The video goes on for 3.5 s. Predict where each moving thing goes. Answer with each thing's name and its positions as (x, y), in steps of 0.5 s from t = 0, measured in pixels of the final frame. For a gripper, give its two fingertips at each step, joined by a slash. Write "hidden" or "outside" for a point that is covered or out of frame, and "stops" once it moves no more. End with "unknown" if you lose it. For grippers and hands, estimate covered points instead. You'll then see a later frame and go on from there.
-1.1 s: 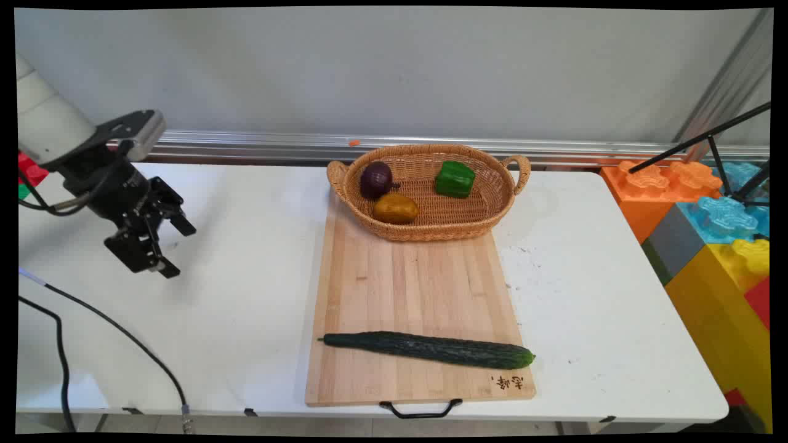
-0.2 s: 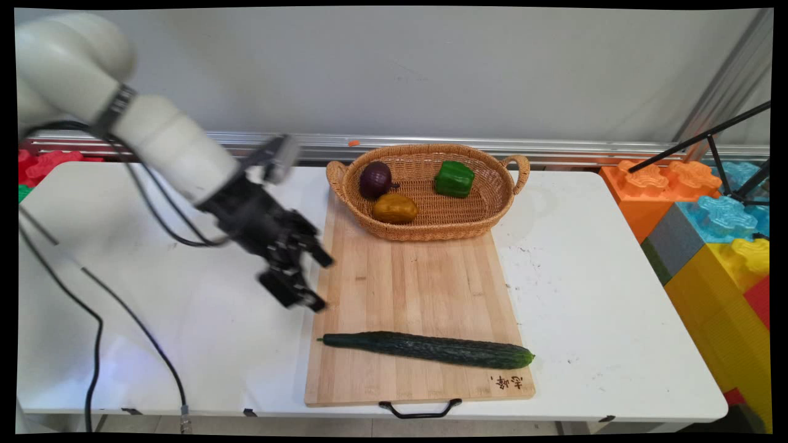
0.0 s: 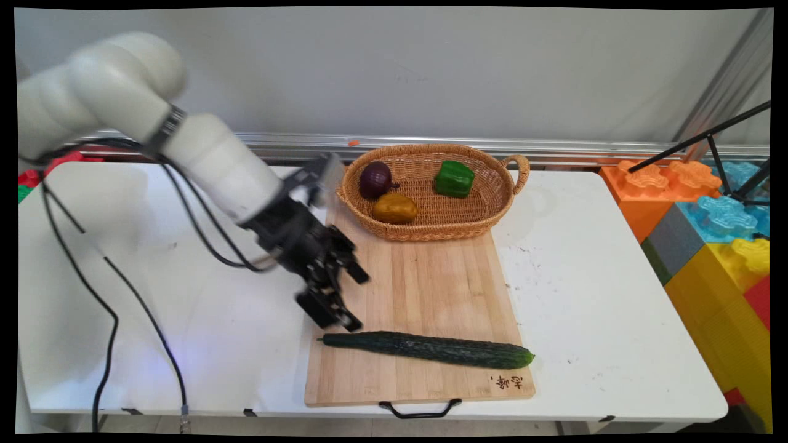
long dark green cucumber: (428, 349) (428, 349) (430, 347) (437, 333) (455, 285) (471, 215) (466, 189) (463, 188)
black robot gripper: (357, 326)/(366, 279) (398, 356)/(408, 307) (418, 361)/(425, 320) (431, 346)/(433, 321) (449, 298)/(450, 274) (465, 226)/(466, 203) (464, 201)/(466, 176) (464, 209)/(472, 171)

